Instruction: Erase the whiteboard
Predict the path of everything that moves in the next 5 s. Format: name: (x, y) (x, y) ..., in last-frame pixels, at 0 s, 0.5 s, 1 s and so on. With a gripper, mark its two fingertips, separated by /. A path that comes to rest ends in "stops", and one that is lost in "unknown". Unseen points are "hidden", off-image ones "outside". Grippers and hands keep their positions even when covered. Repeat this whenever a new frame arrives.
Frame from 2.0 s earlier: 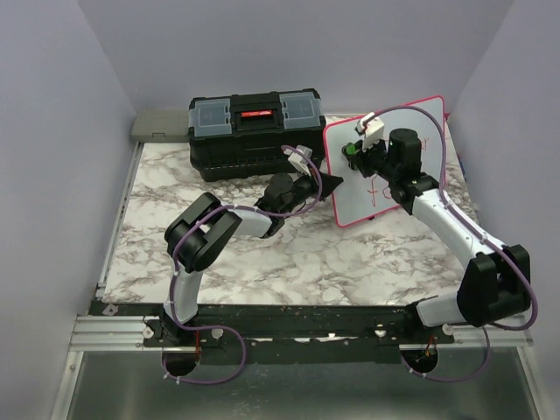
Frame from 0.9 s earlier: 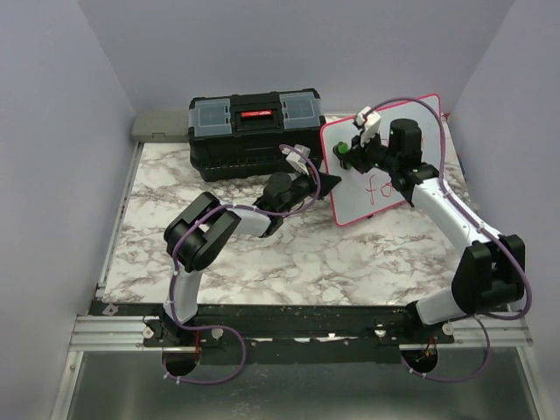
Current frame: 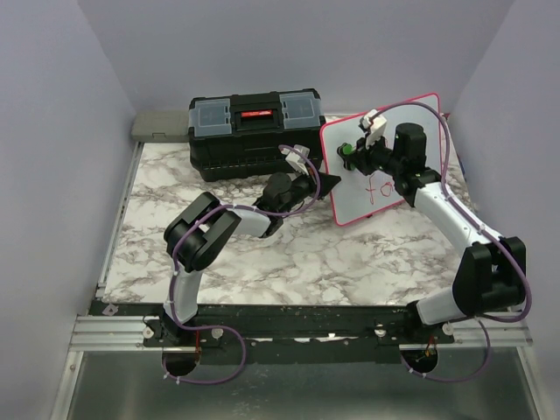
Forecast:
green-handled eraser: (346, 153) (352, 176) (350, 142) (349, 151) (348, 160) (346, 164) (350, 162) (344, 168) stops
robot's right gripper: (346, 156)/(347, 155) (354, 177)/(355, 176) (350, 145)/(351, 144) (355, 172)/(356, 171) (344, 165)/(345, 164) (349, 163)/(350, 162) (354, 162)/(356, 162) (344, 172)/(345, 170) (354, 160)/(355, 159) (345, 179)/(346, 178) (361, 157)/(362, 156)

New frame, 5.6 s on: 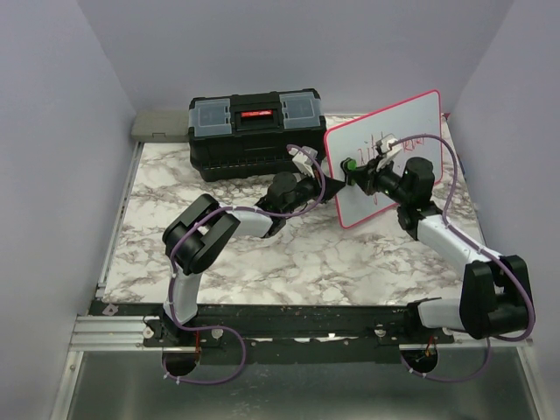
green-handled eraser: (349, 168) (351, 166) (353, 165) (357, 160) (366, 151) (363, 153) (369, 150) (368, 150) (357, 153) (352, 155) (351, 157)
robot's right gripper: (351, 170)/(352, 169) (364, 154)/(366, 153) (355, 167)/(356, 166) (360, 162)/(362, 162) (371, 150)/(372, 149) (352, 164)/(353, 163) (365, 153)/(366, 152) (365, 153)/(366, 152) (354, 155)/(355, 154) (364, 150)/(365, 150) (351, 160)/(353, 159)

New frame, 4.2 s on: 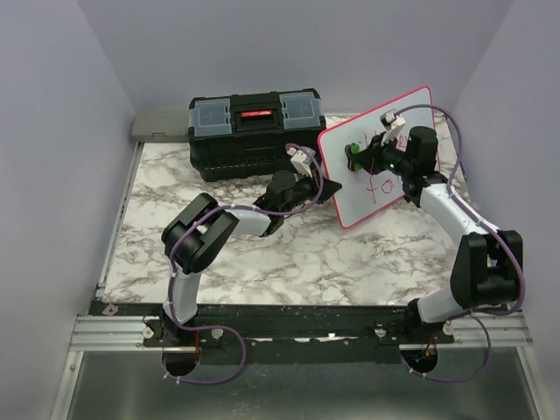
green-handled eraser: (353, 154) (352, 156) (353, 159) (352, 163) (352, 166) (356, 161) (360, 156) (357, 140) (353, 145) (359, 143) (352, 155)
robot's right gripper: (352, 156)/(353, 156) (359, 152)/(360, 151) (355, 161)/(356, 161) (345, 184)/(346, 183) (356, 165)/(358, 165) (354, 169)/(355, 168) (359, 158)/(360, 158) (357, 139)/(359, 138) (346, 161)/(347, 160) (361, 144)/(362, 143) (350, 158)/(351, 157)

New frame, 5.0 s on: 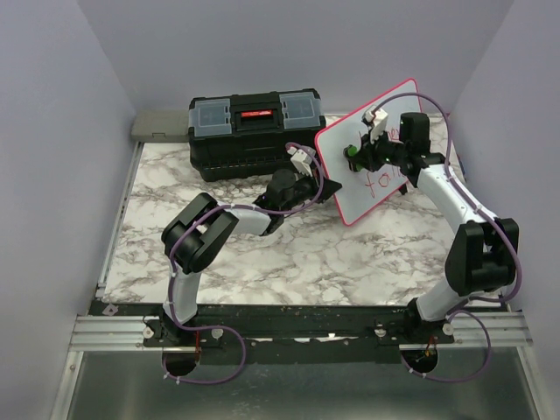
green-handled eraser: (352, 156) (361, 145) (357, 158) (360, 153) (357, 158) (360, 153) (365, 144) (357, 154) (358, 143) (363, 150) (358, 157)
robot's right gripper: (350, 158)/(351, 157) (362, 142)/(364, 142) (355, 165)/(356, 165) (360, 153)/(362, 152) (357, 162)/(358, 161) (355, 150)/(357, 150) (366, 146)/(367, 145) (356, 163)/(357, 162) (356, 139)/(357, 138) (367, 155)/(368, 154) (357, 164)/(358, 163)

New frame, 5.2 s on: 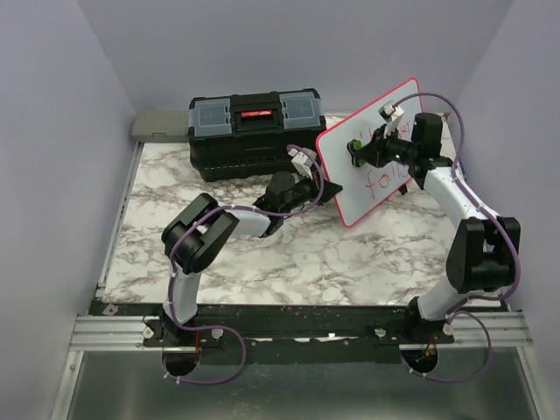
green-handled eraser: (355, 150) (365, 138) (364, 143) (357, 149) (360, 136) (373, 149) (343, 163) (349, 159) (361, 155) (363, 151) (373, 147)
robot's right gripper: (355, 153)/(356, 152) (366, 140)/(367, 140) (369, 161)/(370, 160) (356, 162)/(357, 161) (360, 137)/(361, 136) (375, 151)/(376, 151) (342, 168)/(343, 167) (358, 139)/(359, 138) (367, 152)/(368, 151) (360, 152)/(361, 151) (375, 152)/(376, 151)

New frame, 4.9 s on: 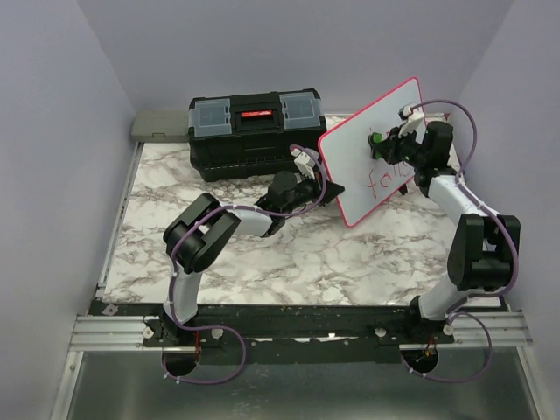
green-handled eraser: (375, 143) (365, 166) (374, 134) (375, 148) (377, 136) (382, 136) (371, 157) (378, 144) (374, 159) (369, 154) (380, 148)
robot's right gripper: (374, 145)/(375, 144) (365, 168)/(365, 168) (374, 127)/(375, 127) (378, 151)/(379, 150) (374, 145)/(375, 144) (382, 137)/(383, 137) (370, 159)/(371, 159) (379, 145)/(380, 145) (373, 162)/(374, 162) (370, 154)/(371, 154) (379, 151)/(380, 151)

